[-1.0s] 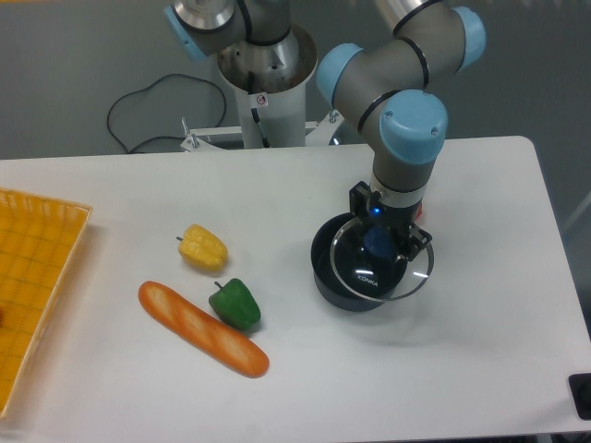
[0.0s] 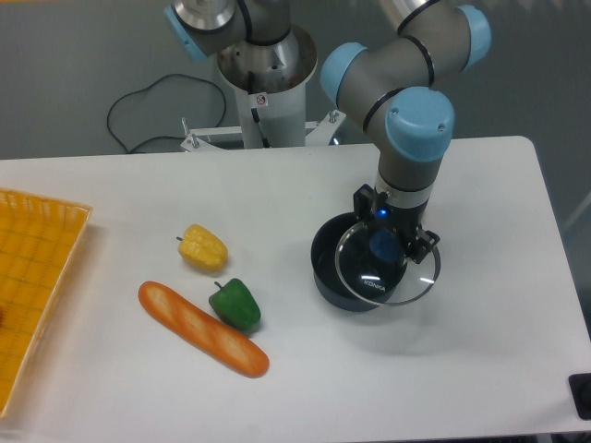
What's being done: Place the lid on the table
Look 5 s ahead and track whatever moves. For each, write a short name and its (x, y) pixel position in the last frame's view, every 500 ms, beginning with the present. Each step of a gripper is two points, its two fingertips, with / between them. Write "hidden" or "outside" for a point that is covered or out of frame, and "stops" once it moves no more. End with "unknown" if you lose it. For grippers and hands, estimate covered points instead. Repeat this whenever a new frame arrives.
glass lid with blue knob: (388, 263) (416, 280) (443, 289) (452, 292) (446, 296) (442, 298) stops
gripper: (401, 259)/(375, 239) (418, 279)/(389, 261) (462, 282)/(430, 268) (473, 283)/(442, 270) (461, 291)/(431, 277) (457, 293)/(429, 279) stops

